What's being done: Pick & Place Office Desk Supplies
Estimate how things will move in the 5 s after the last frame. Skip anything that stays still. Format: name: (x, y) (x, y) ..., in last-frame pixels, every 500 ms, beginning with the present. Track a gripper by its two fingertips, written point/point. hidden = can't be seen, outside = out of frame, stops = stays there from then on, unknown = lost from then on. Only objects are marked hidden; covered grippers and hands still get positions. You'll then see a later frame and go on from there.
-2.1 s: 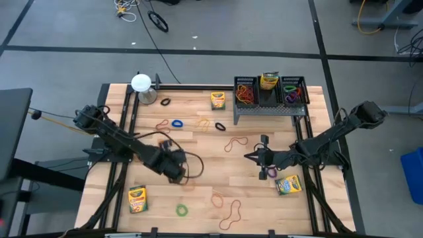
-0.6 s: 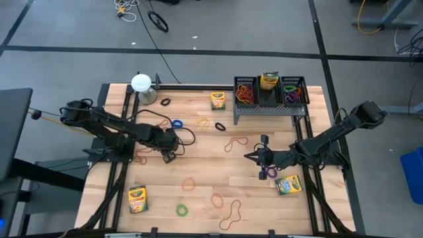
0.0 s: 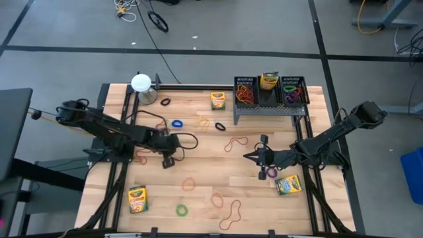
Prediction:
orange rubber band: hidden (211, 159) (217, 157) (217, 156) (226, 131) (237, 100) (240, 94) (242, 93) stops
robot's left gripper: (176, 151)/(176, 151) (209, 159)/(209, 159) (214, 161)/(214, 161) (214, 161)/(214, 161) (204, 143)/(205, 148) (196, 139)/(197, 144) stops
robot's right gripper: (243, 156)/(243, 156) (234, 161)/(235, 157) (225, 162)/(225, 154) (213, 157)/(214, 152) (221, 144)/(221, 144) (243, 92)/(243, 92) (244, 87)/(246, 86) (246, 88)/(252, 83) (247, 88)/(256, 82) (244, 100)/(249, 93) (240, 147)/(240, 146)

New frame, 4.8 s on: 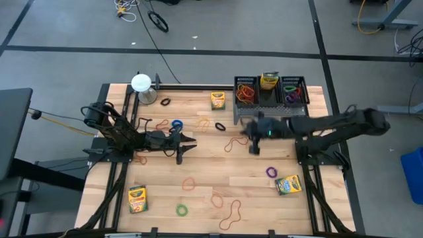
long red rubber band: (231, 216) (231, 216) (231, 216) (231, 216) (231, 216) (231, 217) (231, 217) (231, 216) (232, 206) hidden hidden
robot's right gripper: (240, 134)/(240, 133) (238, 162)/(238, 161) (234, 191)/(232, 183) (235, 211)/(231, 205) (233, 210)/(230, 205) (232, 206)/(229, 201) (231, 203)/(228, 199) (232, 200)/(232, 199) (235, 194)/(235, 194) (238, 151)/(238, 151) (254, 79)/(254, 79)

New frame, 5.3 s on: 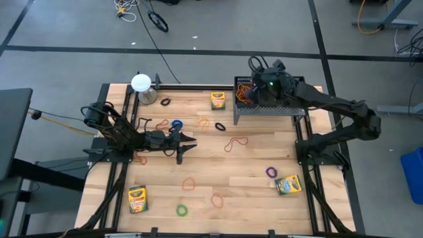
robot's left gripper: (196, 140)/(197, 145) (196, 140)/(197, 145) (196, 140)/(197, 145) (196, 140)/(197, 145) (198, 138)/(199, 143) (203, 128)/(205, 132) (213, 110)/(213, 110) (219, 106)/(219, 106) (210, 111)/(210, 111) (215, 104)/(215, 104) (214, 104)/(214, 104)
robot's right gripper: (253, 72)/(253, 72) (250, 77)/(251, 75) (249, 92)/(252, 88) (244, 140)/(244, 140) (251, 161)/(251, 161) stops

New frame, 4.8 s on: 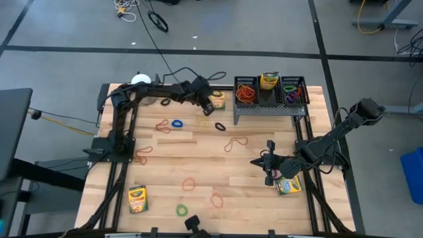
yellow crayon box: (218, 100) (218, 100) (214, 105) (206, 111) (204, 113) (205, 113) (206, 113) (208, 114) (210, 116) (212, 121) (214, 138)
robot's left gripper: (211, 103)/(211, 103) (213, 102)/(213, 102) (211, 106)/(211, 106) (196, 119)/(196, 119) (199, 98)/(201, 101) (201, 100)/(203, 104) (202, 104)/(204, 108) (203, 107)/(203, 107) (203, 102)/(203, 102) (210, 118)/(210, 118) (214, 138)/(214, 138)

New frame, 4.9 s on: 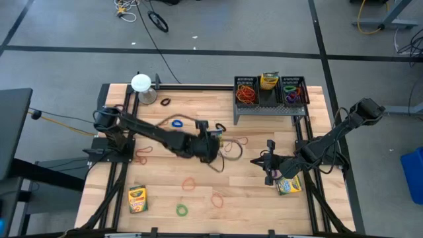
yellow crayon box: (214, 136) (215, 146) (215, 150) (215, 150) (215, 149) (215, 149) (215, 149) (215, 149) (217, 149) (239, 121) (268, 84)
robot's left gripper: (214, 135)/(214, 135) (214, 148)/(214, 148) (215, 149)/(216, 153) (213, 159)/(212, 164) (205, 161)/(205, 165) (189, 143)/(190, 145) (189, 138)/(189, 141) (189, 139)/(189, 141) stops
robot's right gripper: (250, 162)/(251, 161) (250, 162)/(251, 161) (251, 162)/(251, 161) (251, 162)/(251, 161) (250, 160)/(250, 159) (237, 147)/(238, 144) (217, 148)/(218, 137) (216, 155)/(217, 144) (218, 152)/(218, 147) (242, 127)/(242, 121) (270, 90)/(273, 85)

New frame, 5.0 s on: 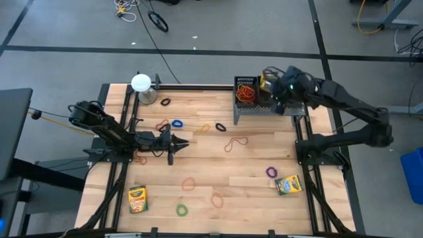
robot's right gripper: (270, 90)/(273, 85) (272, 89)/(273, 84) (267, 89)/(269, 84) (270, 86)/(272, 79) (271, 84)/(274, 77) (279, 90)/(279, 89) (275, 85)/(275, 85) (280, 88)/(280, 88) (276, 86)/(276, 85) (273, 90)/(273, 90) (268, 91)/(268, 91)

